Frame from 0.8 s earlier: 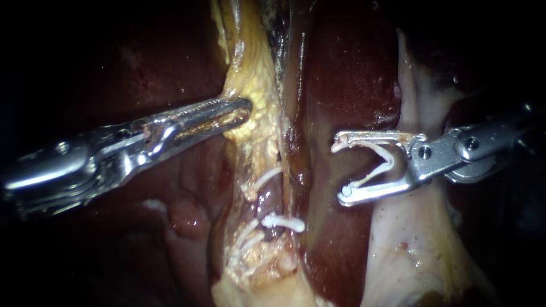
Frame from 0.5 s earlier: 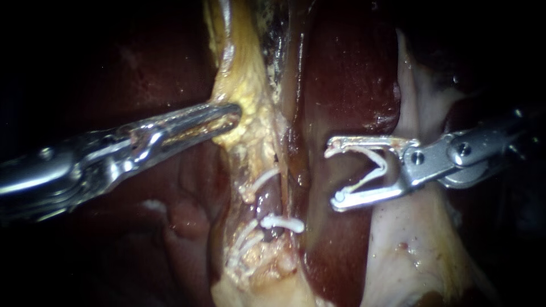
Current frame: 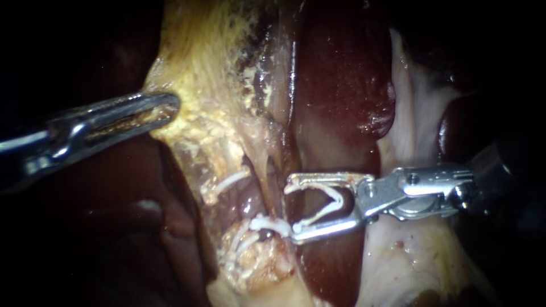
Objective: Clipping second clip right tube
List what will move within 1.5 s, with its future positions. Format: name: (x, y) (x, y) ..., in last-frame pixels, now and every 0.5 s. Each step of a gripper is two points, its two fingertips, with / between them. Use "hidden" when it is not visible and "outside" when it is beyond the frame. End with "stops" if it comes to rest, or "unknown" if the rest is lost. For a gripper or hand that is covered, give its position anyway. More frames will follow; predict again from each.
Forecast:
white surgical clip: (317, 202) (304, 206) (286, 209) (272, 211)
right gripper: (288, 179)/(294, 238) (277, 183)/(282, 238) (261, 188)/(264, 239) (248, 192)/(249, 240)

